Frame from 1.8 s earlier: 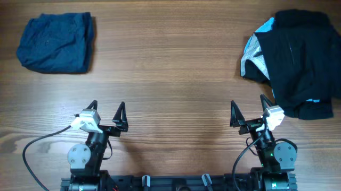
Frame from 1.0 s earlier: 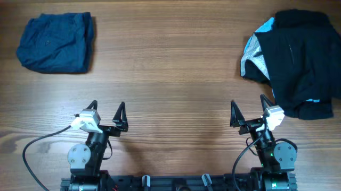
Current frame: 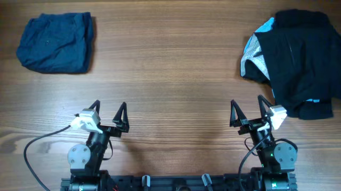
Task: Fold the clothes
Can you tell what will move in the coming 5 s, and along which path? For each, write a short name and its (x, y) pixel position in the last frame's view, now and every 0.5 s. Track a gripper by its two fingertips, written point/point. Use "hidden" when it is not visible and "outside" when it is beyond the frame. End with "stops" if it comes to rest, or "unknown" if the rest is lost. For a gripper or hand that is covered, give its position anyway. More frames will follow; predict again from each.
black shorts with patterned waistband: (298, 65) (298, 65) (298, 65) (298, 65) (298, 65) (298, 64) (298, 61) (297, 59) (293, 57) (290, 56) (290, 56)
robot's left gripper: (99, 101)/(123, 103) (107, 101)/(130, 103) (107, 69)/(130, 64) (108, 67)/(131, 62) (126, 77)/(148, 72) (127, 77)/(149, 72) (129, 78)/(150, 72) (128, 74)/(150, 69) (119, 70)/(142, 63) (118, 71)/(141, 64) (108, 72)/(133, 65)
robot's right gripper: (233, 101)/(257, 96) (229, 101)/(252, 94) (224, 65)/(246, 62) (223, 46)/(246, 47) (260, 68)/(278, 80) (280, 67)/(289, 78) (273, 75)/(273, 75) (260, 44)/(261, 44) (224, 23)/(224, 23) (230, 44)/(250, 49) (246, 61)/(265, 65)

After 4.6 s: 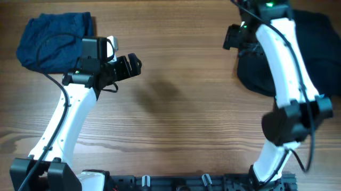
black shorts with patterned waistband: (290, 56) (289, 55) (288, 54) (268, 50) (235, 57) (207, 71) (180, 80) (164, 81) (148, 82) (147, 80) (147, 80)
robot's left gripper: (116, 71)/(139, 64) (107, 73)/(132, 66) (106, 72)/(130, 65) (102, 73)/(125, 64) (104, 68)/(127, 59) (97, 59)/(121, 51) (108, 56)/(127, 51) (101, 44)/(101, 44) (97, 40)/(97, 40) (85, 40)/(85, 40) (85, 41)/(85, 41)
robot's right gripper: (229, 49)/(249, 54) (247, 65)/(265, 69) (251, 79)/(251, 80) (222, 35)/(223, 35) (189, 50)/(190, 50) (166, 66)/(166, 66) (157, 73)/(158, 73) (169, 60)/(179, 53) (159, 72)/(179, 66) (129, 115)/(149, 110) (124, 111)/(142, 108)

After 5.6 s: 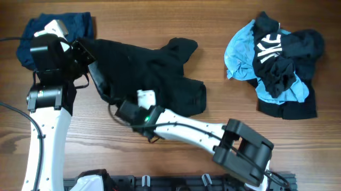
black shorts with patterned waistband: (147, 79) (155, 66) (148, 96) (148, 93) (156, 66) (159, 64) stops
robot's left gripper: (86, 42)/(86, 42) (83, 42)/(83, 42) (56, 64)/(56, 64) (57, 66)/(57, 66) (90, 13)/(92, 12) (91, 39)/(113, 27) (121, 57)/(146, 53) (132, 41)/(158, 38) (140, 32)/(164, 30) (150, 45)/(171, 47) (156, 45)/(156, 45)
robot's right gripper: (146, 118)/(148, 118) (197, 66)/(198, 66) (241, 54)/(241, 54) (250, 56)/(250, 56) outside (206, 7)/(233, 10) (207, 25)/(236, 29) (208, 29)/(236, 32) (226, 23)/(254, 30) (228, 23)/(256, 30) (228, 24)/(256, 30)

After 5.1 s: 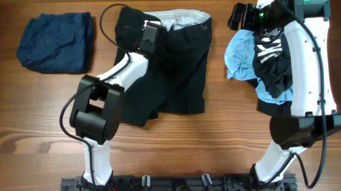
black shorts with patterned waistband: (159, 65) (159, 65) (159, 65) (158, 65) (150, 67) (141, 70) (140, 70) (151, 68) (158, 67) stops
robot's left gripper: (154, 46)/(154, 46) (148, 43)/(171, 46) (153, 50)/(166, 52) (148, 38)/(148, 38) (88, 22)/(88, 22) (94, 33)/(95, 33) (95, 39)/(95, 39) (116, 37)/(116, 37) (93, 57)/(118, 50) (98, 91)/(116, 87) (107, 112)/(131, 107)
robot's right gripper: (228, 24)/(256, 30) (228, 25)/(256, 31) (227, 25)/(255, 31) (228, 27)/(255, 33) (211, 35)/(235, 38) (182, 50)/(198, 46) (184, 50)/(184, 50) (220, 41)/(221, 41) (225, 42)/(239, 46) (220, 52)/(236, 55) (220, 50)/(237, 52)

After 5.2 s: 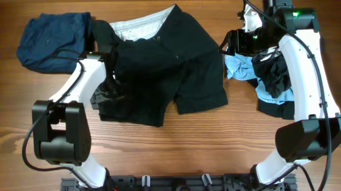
black shorts with patterned waistband: (158, 67) (157, 67) (152, 69) (149, 69) (149, 70) (149, 70) (150, 70) (153, 65) (162, 62) (173, 61) (173, 61)
robot's left gripper: (104, 108)/(128, 101) (110, 109)/(118, 106) (101, 113)/(101, 113) (95, 105)/(95, 105) (94, 89)/(94, 89) (84, 115)/(92, 109) (89, 85)/(91, 84) (90, 84)/(92, 82) (90, 85)/(92, 83) (88, 61)/(103, 54) (95, 36)/(112, 33)
robot's right gripper: (220, 50)/(238, 52) (220, 49)/(239, 50) (220, 49)/(239, 51) (217, 70)/(225, 71) (204, 98)/(204, 98) (203, 99)/(207, 99) (200, 82)/(200, 82) (200, 75)/(200, 75) (222, 37)/(222, 37) (190, 42)/(209, 46) (158, 63)/(177, 64)

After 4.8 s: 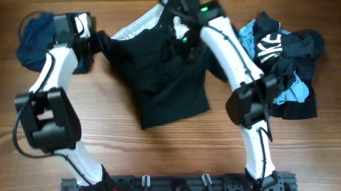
black shorts with patterned waistband: (173, 61) (173, 61) (166, 64) (148, 69) (148, 69) (151, 72) (155, 74) (156, 76) (154, 77) stops
robot's left gripper: (93, 45)/(111, 40) (106, 45)/(121, 45) (102, 42)/(102, 42) (84, 21)/(84, 21) (80, 31)/(80, 31) (81, 40)/(82, 40) (84, 74)/(84, 74) (97, 94)/(101, 93) (75, 84)/(89, 76) (99, 44)/(116, 37) (109, 43)/(119, 39)
robot's right gripper: (162, 62)/(181, 63) (166, 54)/(189, 54) (176, 70)/(199, 71) (144, 124)/(154, 123) (160, 122)/(161, 122) (177, 117)/(177, 117) (210, 94)/(210, 94) (222, 52)/(230, 54) (213, 42)/(225, 43) (210, 50)/(223, 52) (209, 50)/(222, 52)

